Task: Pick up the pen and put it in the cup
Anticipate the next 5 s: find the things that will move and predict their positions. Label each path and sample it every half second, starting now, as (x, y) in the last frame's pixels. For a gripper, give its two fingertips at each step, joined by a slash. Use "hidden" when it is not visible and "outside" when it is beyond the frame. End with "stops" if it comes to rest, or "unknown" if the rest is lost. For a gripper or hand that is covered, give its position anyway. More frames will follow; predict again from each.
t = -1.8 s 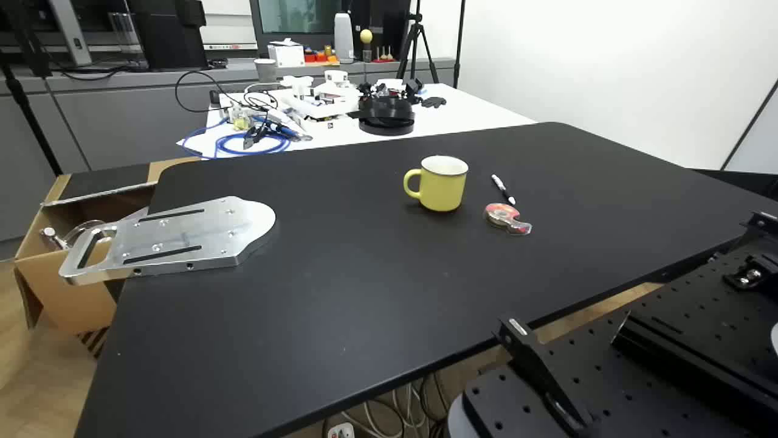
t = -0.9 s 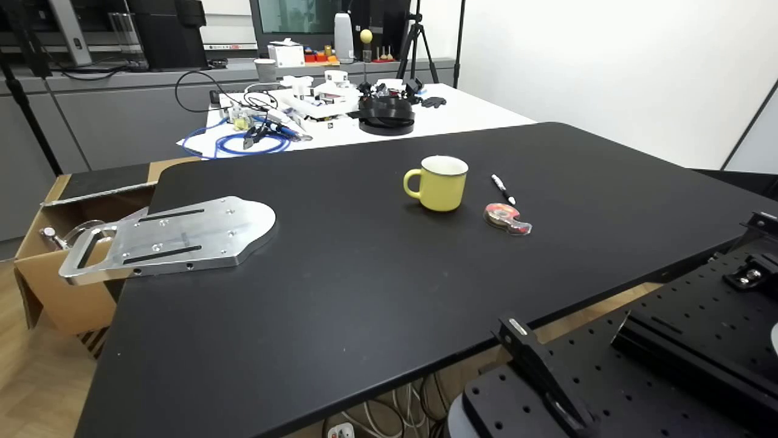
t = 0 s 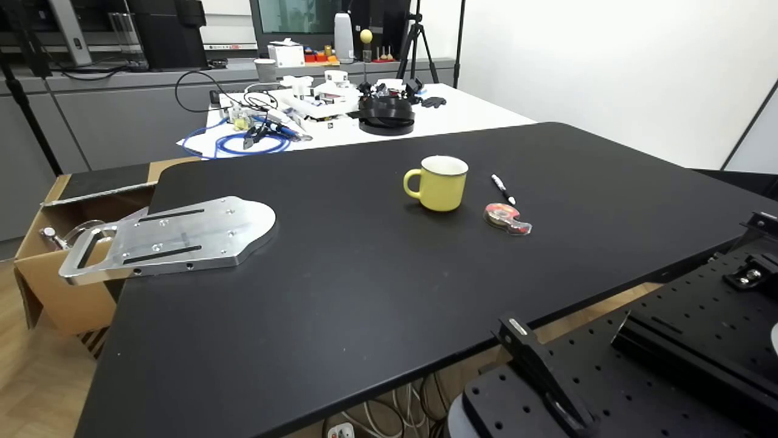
gripper: outside outside (568, 9)/(525, 7) (550, 83)/(509, 82) (545, 146)/(507, 149) (535, 176)/(498, 180) (526, 182)/(490, 185) (525, 184)/(489, 187) (522, 190)/(494, 192) (521, 193)/(497, 195) (512, 193)/(506, 194)

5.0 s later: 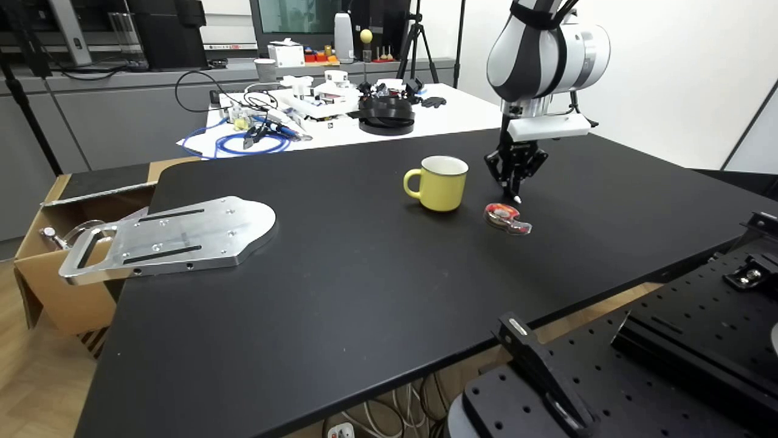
black and white pen: (509, 189) (508, 171) (508, 131) (516, 109) (526, 97) (512, 98) (495, 100) (475, 103) (466, 117) (461, 138) (453, 162)
gripper: (512, 193)/(506, 194) (513, 178)/(508, 178) (512, 135)/(507, 135) (522, 110)/(517, 111) (535, 96)/(529, 97) (526, 92)/(520, 93) (502, 98)/(496, 98) (480, 101)/(474, 101) (473, 114)/(467, 114) (468, 138)/(462, 138) (463, 160)/(455, 160)

